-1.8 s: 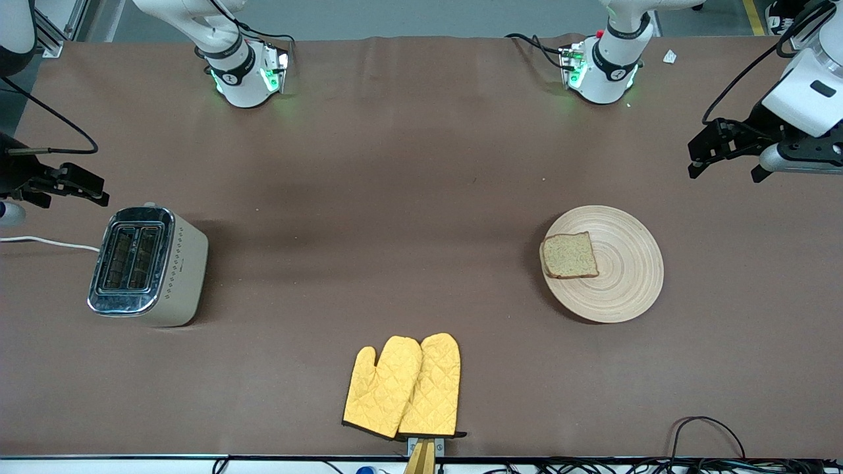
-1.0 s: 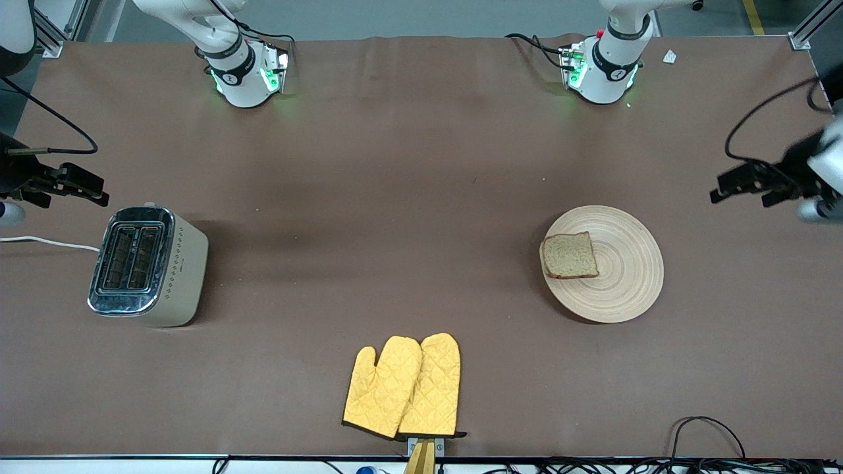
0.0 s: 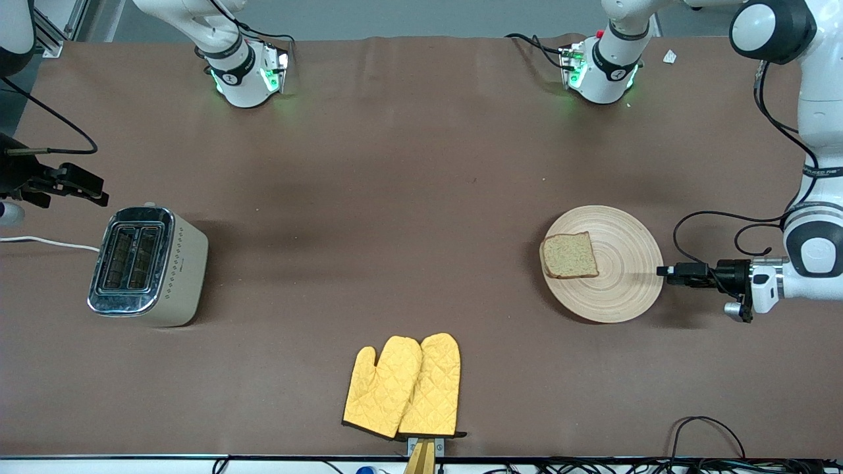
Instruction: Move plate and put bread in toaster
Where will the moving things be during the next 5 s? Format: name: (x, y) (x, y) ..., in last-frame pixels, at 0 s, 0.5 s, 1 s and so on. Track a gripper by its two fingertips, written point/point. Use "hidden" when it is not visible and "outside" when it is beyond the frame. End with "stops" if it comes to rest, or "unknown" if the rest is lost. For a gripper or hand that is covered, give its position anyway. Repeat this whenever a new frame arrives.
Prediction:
round wooden plate: (602, 263) (600, 264) (552, 267) (492, 266) (400, 250) (328, 239) stops
slice of bread: (570, 255) (568, 256) (518, 257) (457, 255) (369, 243) (299, 234) stops
robot's left gripper: (658, 272)/(667, 279) (642, 275)/(646, 280) (637, 281)/(638, 282) (526, 292)/(527, 293) (396, 267)/(398, 268) (367, 250)/(369, 251) (365, 259)/(377, 265) (473, 286)/(491, 296) (589, 291)/(618, 309) (702, 218)/(758, 236) (723, 180)/(785, 188)

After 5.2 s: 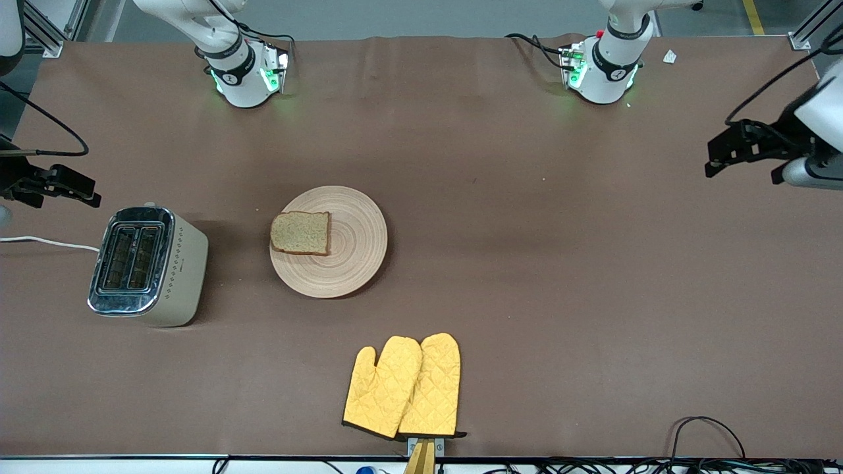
robot's left gripper: (710, 170)/(771, 177) (705, 145)/(763, 148) (705, 152)/(762, 155) stops
robot's right gripper: (43, 202)/(96, 202) (44, 202)/(97, 202) (44, 202)/(97, 202) (44, 202)/(97, 202) (44, 202)/(97, 202) (44, 203)/(97, 202) (65, 235)/(114, 235) (105, 266)/(148, 266) (208, 262)/(245, 264) (252, 241)/(284, 242) (257, 237)/(278, 238)

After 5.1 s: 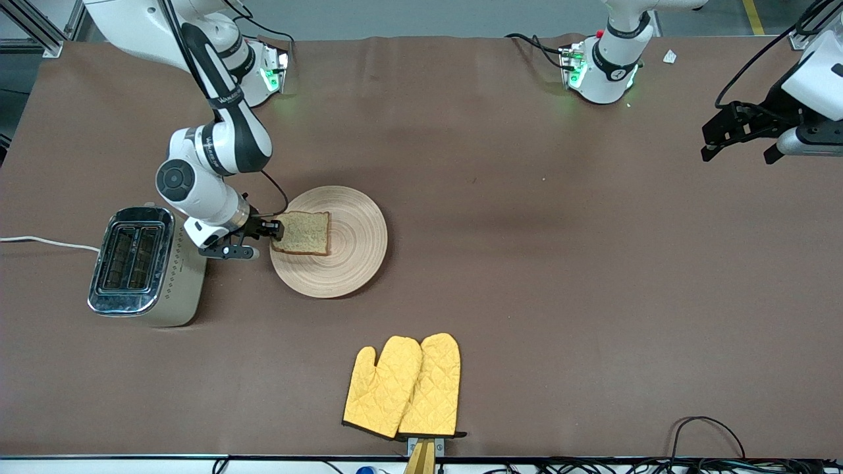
slice of bread: (300, 233) (300, 233) (300, 233) (300, 233) (294, 233) (252, 236) (189, 244) (125, 252) (117, 259) stops
robot's right gripper: (258, 235)/(278, 236) (261, 234)/(275, 235) (268, 233)/(270, 233) (269, 231)/(270, 231) (269, 231)/(269, 231) (217, 229)/(217, 229) (117, 231)/(118, 231) (67, 240)/(68, 240) (78, 248)/(79, 248) stops

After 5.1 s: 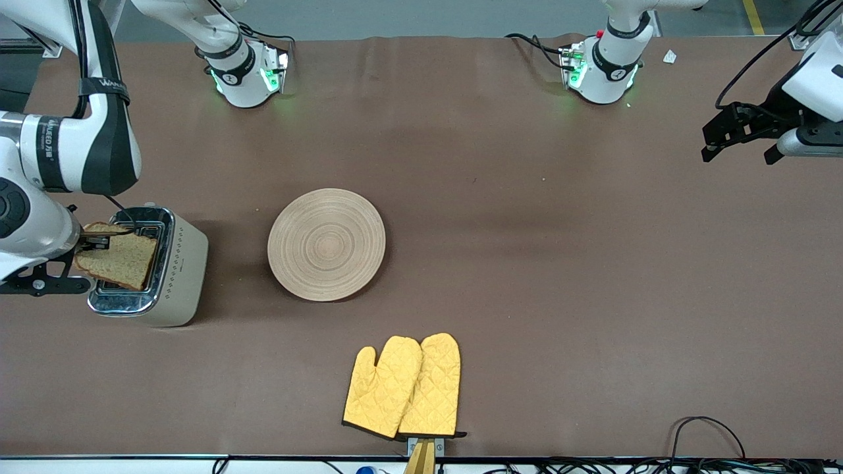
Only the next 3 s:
slice of bread: (116, 258) (123, 259) (130, 260) stops
robot's right gripper: (75, 246)/(76, 246) (73, 245)/(74, 245) (78, 247)/(79, 247) (108, 258)/(135, 258) (61, 246)/(109, 252) (30, 187)/(82, 189) (28, 184)/(87, 185)

